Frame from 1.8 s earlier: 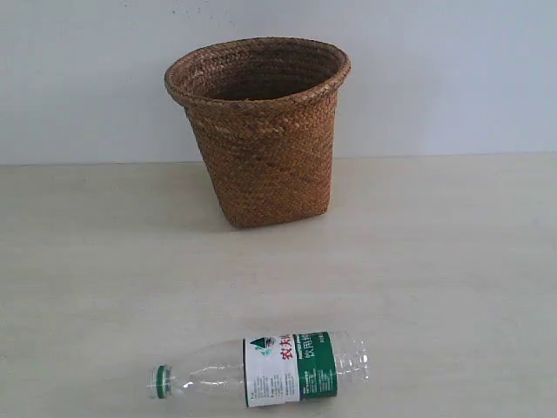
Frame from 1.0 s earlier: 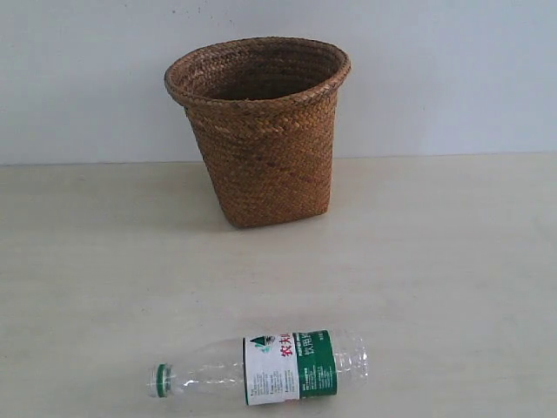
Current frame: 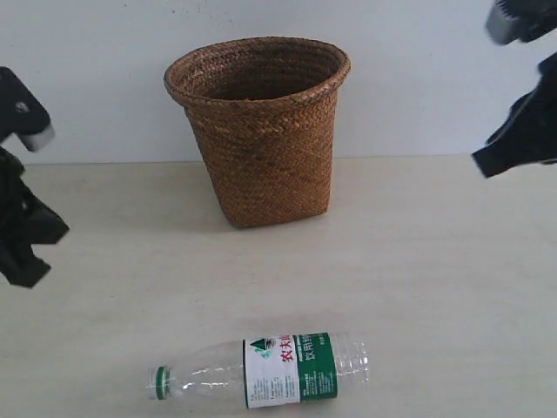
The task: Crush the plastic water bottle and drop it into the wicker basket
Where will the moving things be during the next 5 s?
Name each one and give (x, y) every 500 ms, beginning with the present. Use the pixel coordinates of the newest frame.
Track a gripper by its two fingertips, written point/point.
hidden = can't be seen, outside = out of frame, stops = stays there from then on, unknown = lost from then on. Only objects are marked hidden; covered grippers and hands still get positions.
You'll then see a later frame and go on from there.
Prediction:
robot's left gripper: (54, 224)/(57, 227) (146, 292)/(143, 342) (169, 333)/(155, 405) (181, 350)/(169, 416) (177, 368)/(170, 400) (177, 368)/(170, 401) (176, 366)/(170, 398) (176, 366)/(169, 399) (177, 368)/(170, 400) (179, 369)/(173, 401) (180, 367)/(174, 399)
robot's right gripper: (499, 153)/(500, 153) (336, 279)/(336, 279) (332, 279)/(332, 279) (331, 278)/(331, 278) (330, 274)/(331, 274) (275, 293)/(275, 293) (251, 321)/(251, 321) (247, 347)/(247, 347) (258, 366)/(258, 366) (257, 374)/(257, 374) (265, 376)/(265, 376)

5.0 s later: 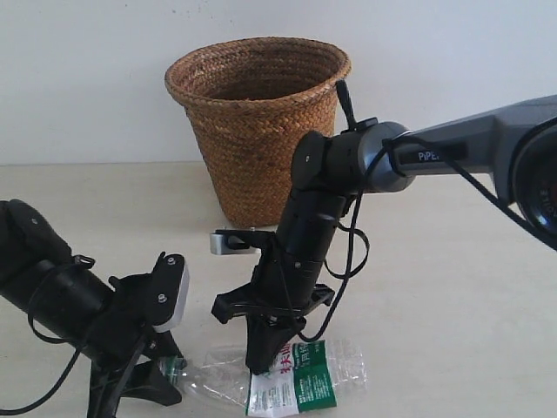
clear plastic water bottle: (268, 377) (268, 366) (267, 358) (267, 364) (266, 363) (266, 358) (266, 359) (267, 356) (266, 349) stops
robot's left gripper: (180, 367)/(174, 399) (180, 360)/(176, 391) (179, 358)/(175, 390) (180, 359)/(176, 390) (180, 360)/(176, 391) (178, 357)/(175, 387) (177, 357)/(174, 388) (179, 355)/(176, 386) (178, 350)/(175, 381) stops
robot's right gripper: (265, 376)/(265, 376) (278, 327)/(278, 327) (240, 337)/(240, 337) (279, 374)/(279, 374) (274, 362)/(274, 362) (237, 333)/(237, 333) (243, 366)/(243, 366) (240, 316)/(240, 316) (277, 325)/(277, 324) (287, 331)/(287, 331) (287, 354)/(287, 353)

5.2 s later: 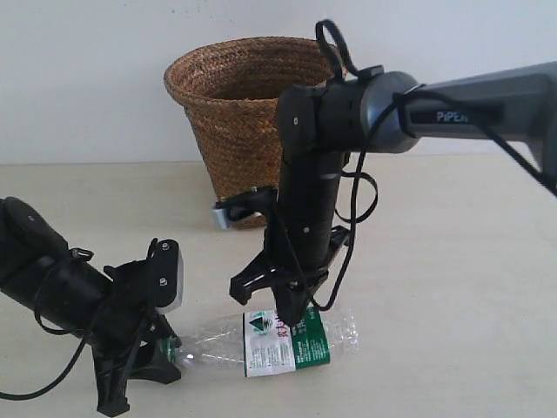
clear plastic water bottle: (264, 344) (268, 339) (301, 243) (252, 1) hidden hidden hidden hidden hidden hidden hidden
robot's left gripper: (177, 349)/(175, 379) (180, 343)/(179, 373) (205, 252)/(204, 281) (176, 17)/(197, 47) outside/(198, 36) (136, 104)/(138, 107) (70, 156)/(73, 158) (20, 166)/(24, 168) outside outside outside
robot's right gripper: (286, 320)/(287, 320) (353, 268)/(353, 268) (511, 275)/(511, 275) (463, 256)/(463, 256) (454, 256)/(454, 256) (527, 256)/(527, 256) outside outside outside outside outside

